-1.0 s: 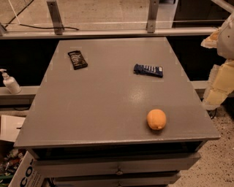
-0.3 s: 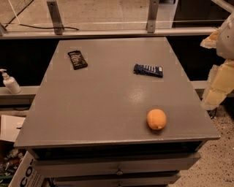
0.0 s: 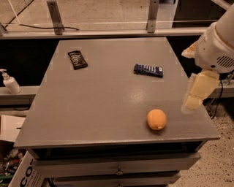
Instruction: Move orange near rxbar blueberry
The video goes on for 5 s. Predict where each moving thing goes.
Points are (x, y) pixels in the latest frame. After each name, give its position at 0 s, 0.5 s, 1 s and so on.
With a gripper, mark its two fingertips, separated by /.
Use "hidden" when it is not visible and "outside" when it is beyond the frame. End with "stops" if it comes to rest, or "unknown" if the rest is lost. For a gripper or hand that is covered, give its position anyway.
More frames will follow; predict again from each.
orange: (156, 119) (156, 119) (156, 119) (156, 119) (156, 119) (156, 119) (157, 116) (158, 107) (161, 89) (162, 87) (163, 85)
robot gripper: (182, 54)/(186, 111) (168, 65)/(171, 118) (162, 75)/(165, 126) (158, 81)/(162, 132) (154, 87)/(159, 139) (152, 91)/(156, 138) (152, 98)/(155, 129) (154, 96)/(156, 117) (156, 78)/(157, 99) (158, 76)/(159, 97) (159, 74)/(160, 96)

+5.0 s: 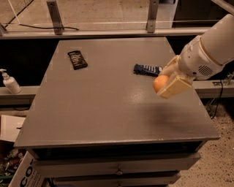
orange: (163, 85) (170, 78) (170, 68) (168, 69) (165, 70) (164, 71) (165, 73) (166, 74) (167, 74) (166, 75) (165, 76)
robot gripper: (159, 74)/(160, 96) (167, 68)/(166, 88) (168, 60)/(166, 77) (165, 61)/(164, 77) (162, 62)/(161, 77) (161, 64)/(160, 78) (163, 66)/(162, 81) (164, 66)/(163, 81) (164, 66)/(163, 82) (166, 64)/(164, 86) (172, 55)/(166, 92)

